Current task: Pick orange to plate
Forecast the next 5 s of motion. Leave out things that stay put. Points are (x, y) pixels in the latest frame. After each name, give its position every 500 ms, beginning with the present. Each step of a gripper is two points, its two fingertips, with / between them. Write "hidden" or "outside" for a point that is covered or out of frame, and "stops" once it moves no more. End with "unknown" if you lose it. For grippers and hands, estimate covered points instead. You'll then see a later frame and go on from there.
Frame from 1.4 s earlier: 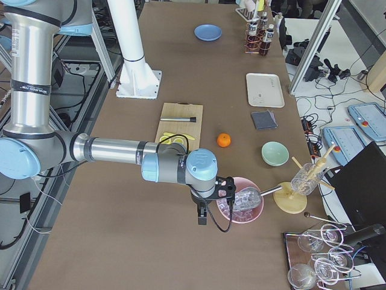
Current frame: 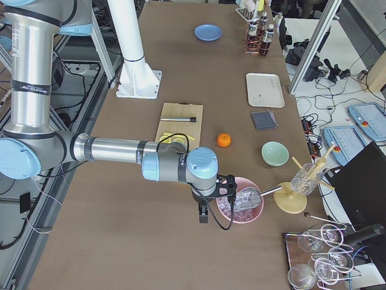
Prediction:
blue plate: (208, 33) (208, 33) (208, 33) (208, 33) (208, 33) (208, 33) (208, 33) (209, 32) (210, 32) (212, 44) (216, 61)
robot's left gripper: outside outside outside outside (218, 13)/(215, 17) (213, 22)/(210, 26) (210, 26)/(208, 28) (210, 28)/(208, 29) (211, 28)/(211, 28) (219, 25)/(219, 25) (219, 51)/(219, 51)
robot's right gripper: (204, 195)/(204, 218) (205, 194)/(205, 216) (207, 192)/(207, 214) (212, 183)/(215, 205) (218, 169)/(220, 188) (217, 165)/(219, 184) stops

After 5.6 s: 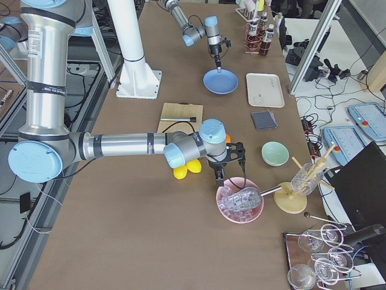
orange: (224, 140) (224, 140) (224, 140) (224, 140) (224, 140) (224, 140) (224, 140) (224, 139) (224, 129) (225, 119) (225, 108)
robot's left gripper: (218, 74)/(218, 74) (218, 76)/(218, 76) (220, 62)/(220, 65) (226, 30)/(225, 33) (228, 0)/(225, 4) outside outside stops
robot's right gripper: (219, 164)/(221, 183) (219, 164)/(221, 183) (222, 157)/(224, 176) (230, 139)/(230, 155) (230, 124)/(230, 137) (227, 127)/(227, 140) (224, 131)/(225, 144) (223, 133)/(223, 145) (222, 134)/(223, 146) (224, 128)/(223, 138) (225, 101)/(223, 110)

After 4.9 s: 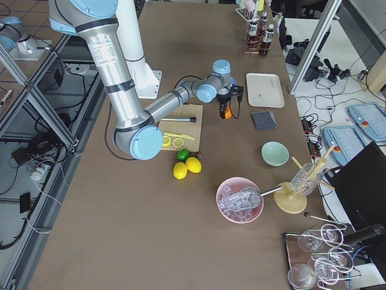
orange: (226, 112) (223, 98) (220, 84) stops
robot's right gripper: (225, 110)/(223, 119) (227, 88)/(222, 96) (221, 82)/(216, 89) (220, 80)/(215, 87) (222, 81)/(216, 89) (233, 84)/(229, 94) (240, 124)/(240, 138) (225, 176)/(230, 196) (210, 206)/(211, 229) (209, 201)/(205, 224) (208, 196)/(204, 218)

